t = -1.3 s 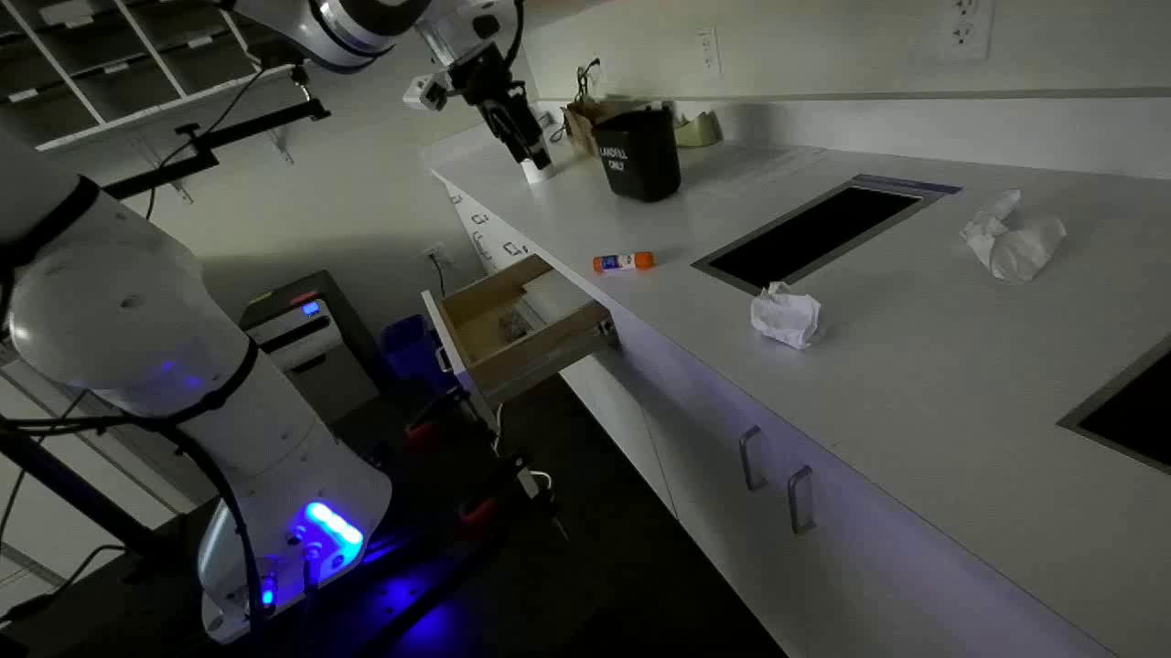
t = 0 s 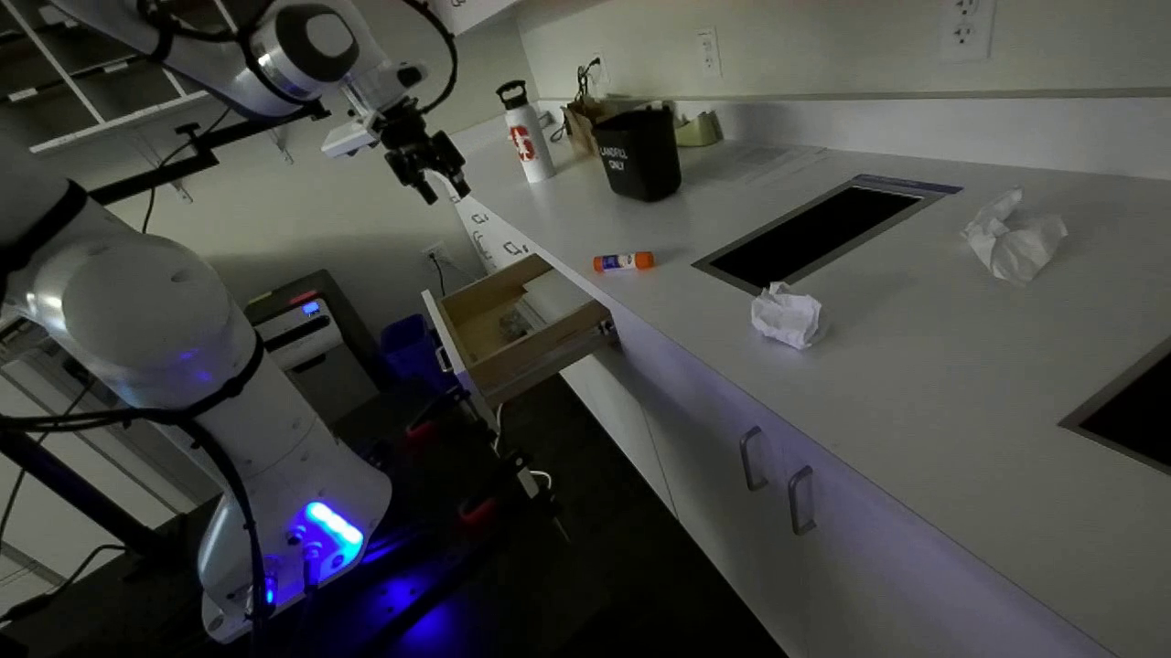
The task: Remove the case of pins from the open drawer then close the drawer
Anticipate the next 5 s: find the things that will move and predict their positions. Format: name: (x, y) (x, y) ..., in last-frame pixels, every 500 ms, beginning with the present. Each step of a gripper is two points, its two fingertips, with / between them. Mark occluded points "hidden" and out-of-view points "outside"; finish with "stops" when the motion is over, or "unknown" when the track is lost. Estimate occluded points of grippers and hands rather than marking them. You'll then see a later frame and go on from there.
gripper: (466, 194)/(435, 201) (457, 201)/(425, 209) (458, 225)/(424, 244) (471, 255)/(438, 282) (481, 266)/(449, 294) (484, 268)/(452, 295) (496, 277)/(463, 302) (505, 291)/(473, 314) (516, 299)/(485, 321) (518, 305)/(487, 327) (523, 307)/(492, 329)

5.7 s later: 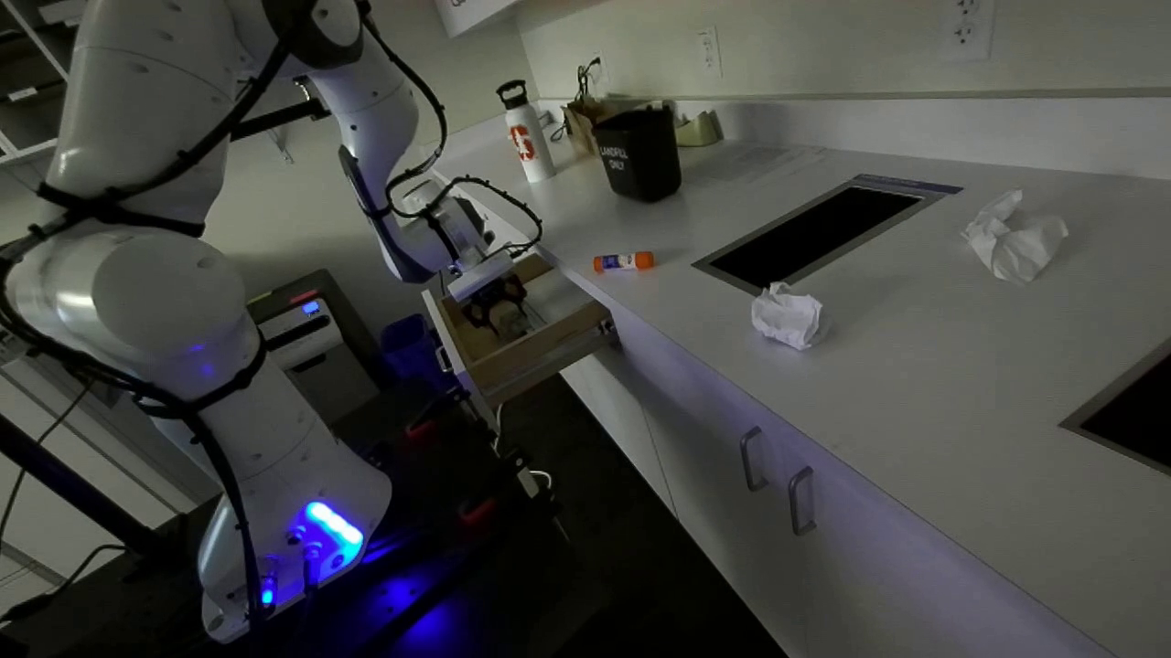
clear case of pins: (514, 325) (510, 305) (505, 285) (503, 239) (517, 215) (537, 215) (557, 222) (578, 229) stops
gripper: (523, 316)/(499, 333) (522, 311)/(498, 327) (519, 275)/(493, 290) (520, 234)/(492, 249) (540, 205)/(512, 219) (544, 206)/(515, 218) (582, 206)/(553, 212) (596, 227)/(568, 230) (601, 230)/(571, 232) (600, 212)/(564, 216) (556, 192)/(517, 201)

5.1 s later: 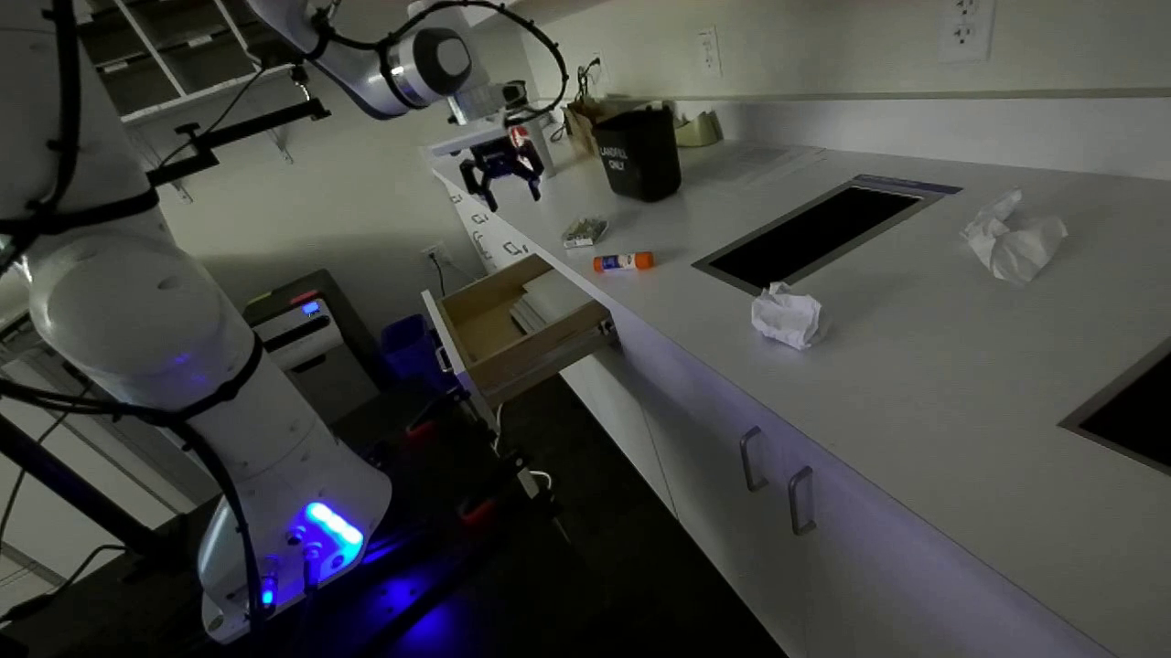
wooden drawer with white front: (518, 334) (518, 334) (518, 334) (518, 334) (518, 334) (518, 334) (518, 334) (519, 334) (522, 333) (525, 331) (543, 322)
gripper: (537, 199)/(498, 210) (517, 212)/(477, 223) (500, 223)/(460, 239) (421, 278)/(381, 301) (409, 290)/(369, 315) (417, 293)/(392, 317) (405, 317)/(401, 323) (408, 341)/(408, 342) (419, 339)/(419, 339) (438, 341)/(438, 341) (462, 330)/(462, 330)

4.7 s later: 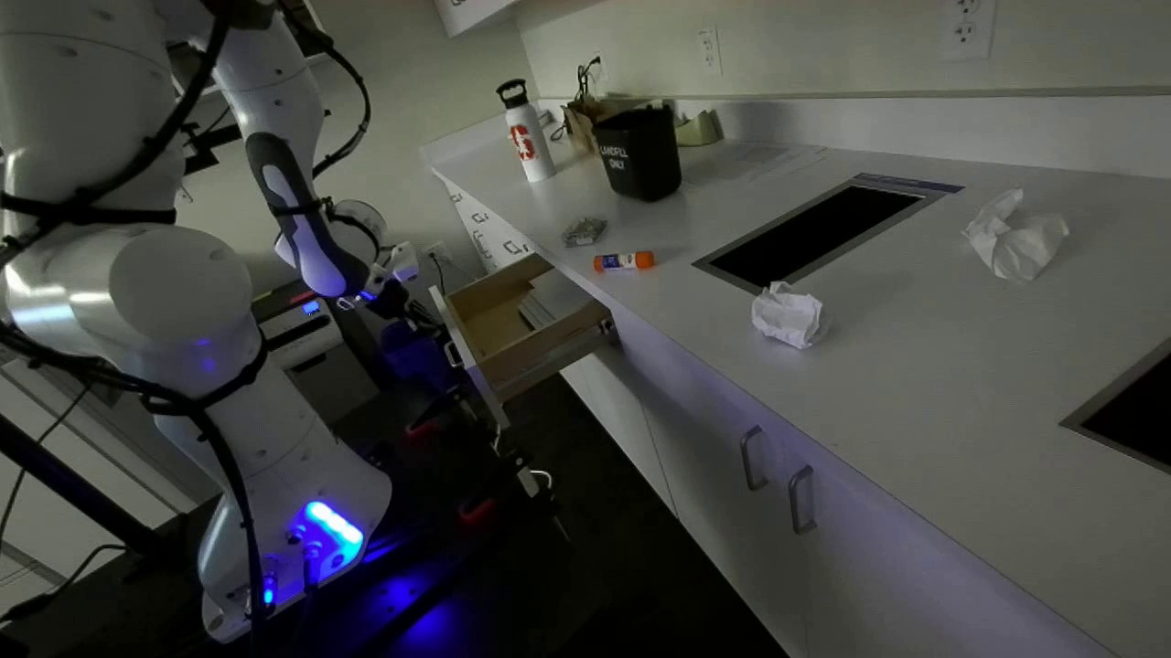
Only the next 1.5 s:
wooden drawer with white front: (527, 331) (556, 315) (586, 299) (606, 289)
gripper: (446, 338)/(446, 338) (476, 322)/(476, 322) (509, 308)/(509, 308) (537, 301)/(537, 302)

